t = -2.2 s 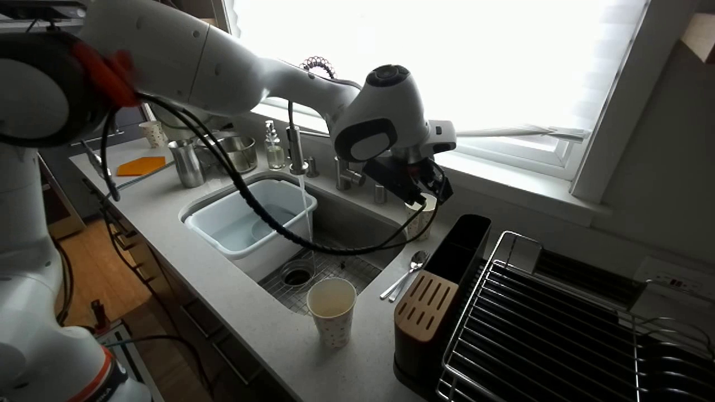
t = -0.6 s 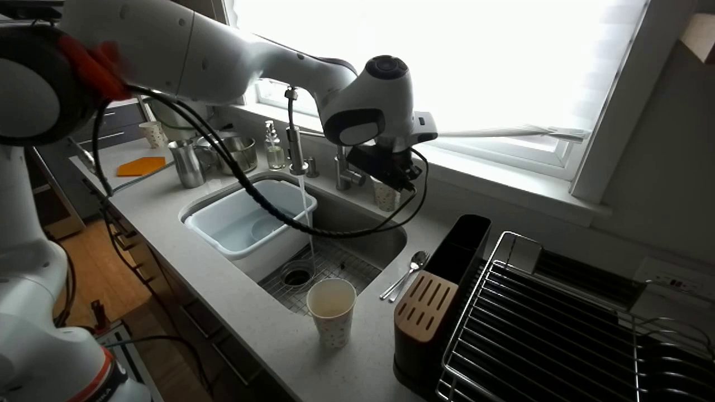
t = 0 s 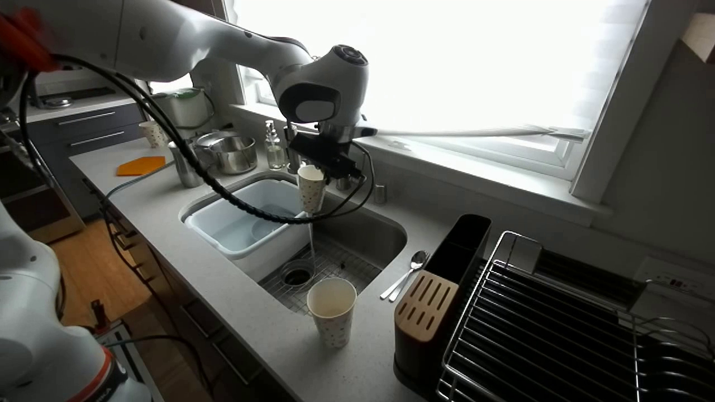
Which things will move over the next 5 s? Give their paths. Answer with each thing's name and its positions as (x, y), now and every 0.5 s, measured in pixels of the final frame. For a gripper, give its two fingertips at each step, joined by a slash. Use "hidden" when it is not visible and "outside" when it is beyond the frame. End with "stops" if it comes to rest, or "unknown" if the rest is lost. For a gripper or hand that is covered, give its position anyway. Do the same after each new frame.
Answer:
patterned paper cup: (312, 189) (302, 209) (305, 203) (306, 198) (309, 200) (315, 204) (369, 218) (401, 218) (413, 215) (420, 219) (421, 220)
gripper: (328, 185)/(326, 184) (319, 205)/(318, 205) (321, 198)/(320, 197) (320, 190)/(319, 190) (319, 192)/(318, 191) (329, 199)/(327, 198) (382, 210)/(381, 209) (411, 215)/(410, 214) (423, 214)/(423, 212) (428, 219)/(427, 216) (440, 209)/(432, 193)

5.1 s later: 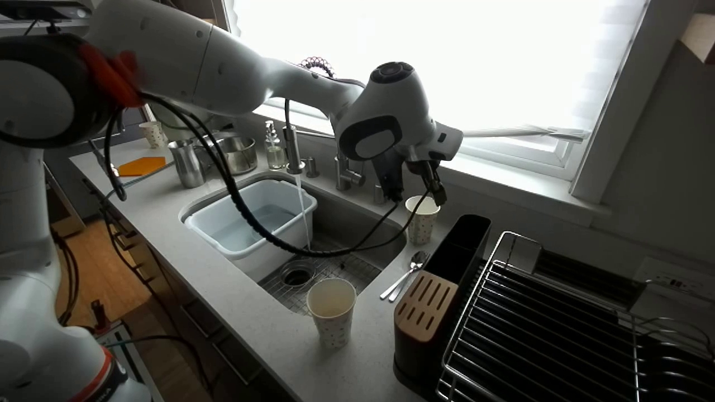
gripper: (440, 205)/(431, 187) (416, 160)/(397, 141) (417, 157)/(397, 138) (406, 152)/(388, 131) (391, 159)/(374, 138) (381, 163)/(372, 151) (370, 158)/(370, 158) stops

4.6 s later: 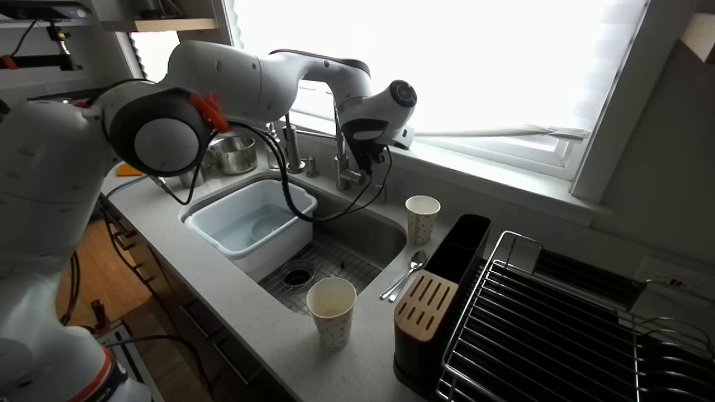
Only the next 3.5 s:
gripper: (366, 157)/(366, 156) (365, 157)/(365, 156) (370, 156)/(367, 149) (386, 152)/(373, 132) (392, 147)/(371, 126) (387, 134)/(362, 121) (380, 119)/(359, 109) (367, 117)/(351, 108)

